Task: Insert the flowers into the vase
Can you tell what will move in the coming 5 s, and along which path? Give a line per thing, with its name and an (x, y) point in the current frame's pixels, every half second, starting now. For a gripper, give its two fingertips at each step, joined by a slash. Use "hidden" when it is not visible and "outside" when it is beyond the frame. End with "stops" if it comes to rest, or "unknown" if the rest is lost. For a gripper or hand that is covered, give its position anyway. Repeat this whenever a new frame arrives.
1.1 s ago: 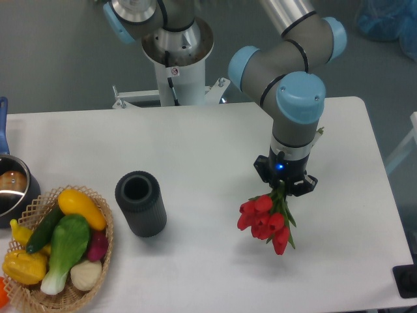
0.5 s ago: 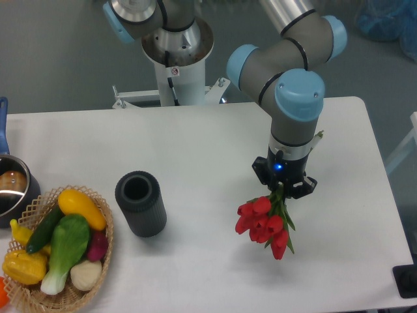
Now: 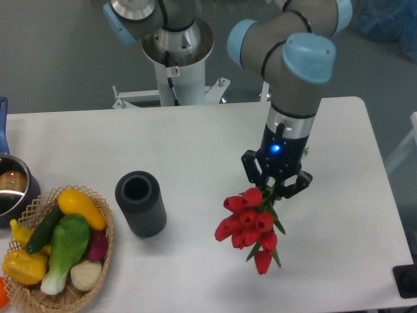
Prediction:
red tulip bouquet: (255, 218) (236, 206) (224, 174) (202, 145) (176, 137) (151, 142) (147, 159) (144, 170) (143, 178) (142, 183) (139, 186)
gripper: (268, 202)/(268, 202) (236, 202)/(236, 202) (232, 173)/(232, 173) (200, 154)/(200, 154) (167, 144)/(167, 144) (149, 155)/(149, 155) (141, 163)/(141, 163) (142, 176)/(142, 176) (143, 181)/(143, 181) (144, 186)/(144, 186) (143, 191)/(141, 188)

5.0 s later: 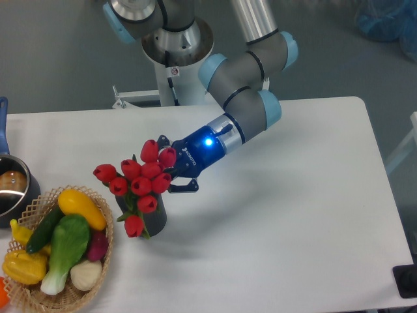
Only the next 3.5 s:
red tulip bouquet: (139, 186) (139, 185) (137, 184) (130, 186) stops
gripper: (143, 191)/(141, 188) (143, 192)/(137, 184) (159, 201)/(138, 171) (169, 201)/(145, 169) (180, 199)/(154, 167) (214, 203)/(185, 174) (269, 186)/(235, 165) (342, 171)/(306, 155)

